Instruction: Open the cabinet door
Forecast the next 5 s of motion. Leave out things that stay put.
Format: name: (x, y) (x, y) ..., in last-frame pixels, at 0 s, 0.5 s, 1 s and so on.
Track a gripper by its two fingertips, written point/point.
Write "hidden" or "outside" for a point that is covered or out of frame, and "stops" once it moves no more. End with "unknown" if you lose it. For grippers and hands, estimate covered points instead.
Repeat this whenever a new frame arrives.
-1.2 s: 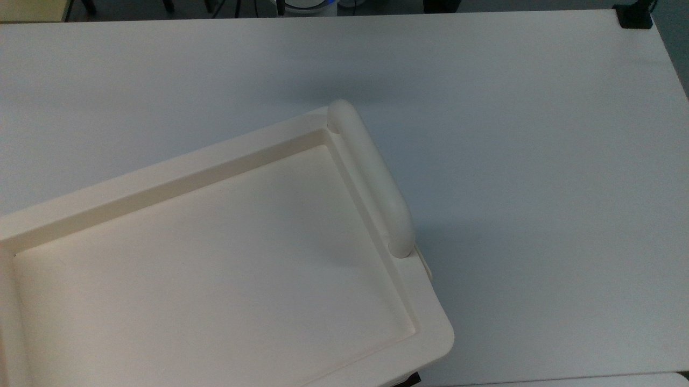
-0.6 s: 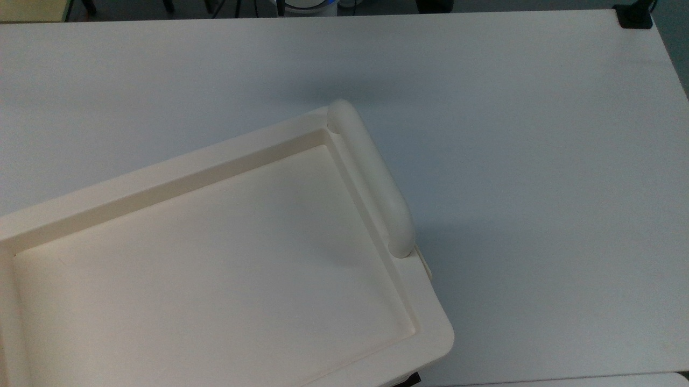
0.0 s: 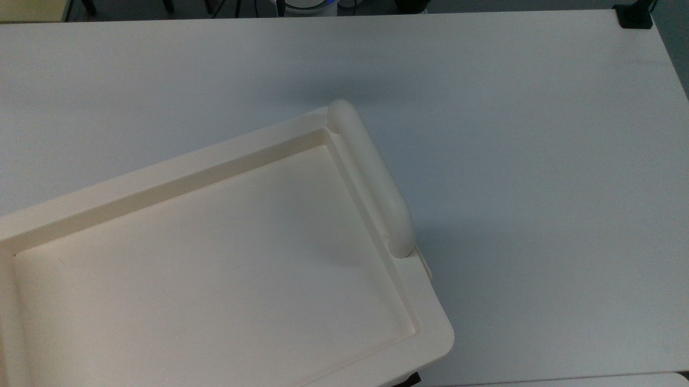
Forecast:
gripper: (215, 11)/(279, 12) (215, 12)/(279, 13) (210, 19)/(273, 8) (198, 37)/(265, 26) (202, 67)/(268, 57) (227, 92)/(269, 85) (252, 131)/(291, 124) (266, 147)/(299, 140) (281, 159)/(312, 152) (284, 163)/(309, 158) (286, 165)/(298, 163)

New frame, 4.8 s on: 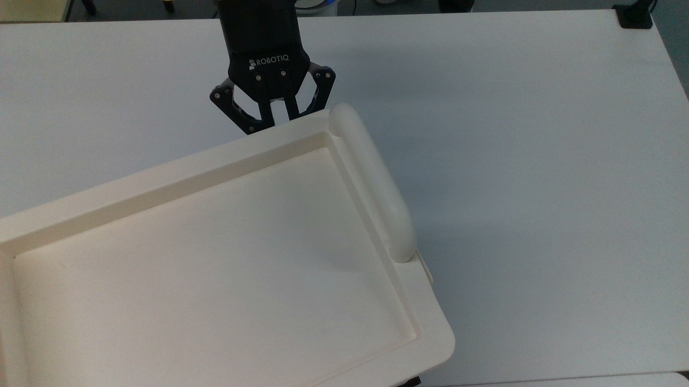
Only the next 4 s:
white cabinet door: hidden hidden hidden hidden (181, 148) (126, 140) (58, 144) (19, 184) (6, 207)
gripper: (285, 165)/(299, 162) (286, 165)/(298, 163) (284, 163)/(295, 160) (254, 132)/(266, 130) (187, 106)/(230, 98) (91, 69)/(156, 65) outside/(51, 37) outside outside

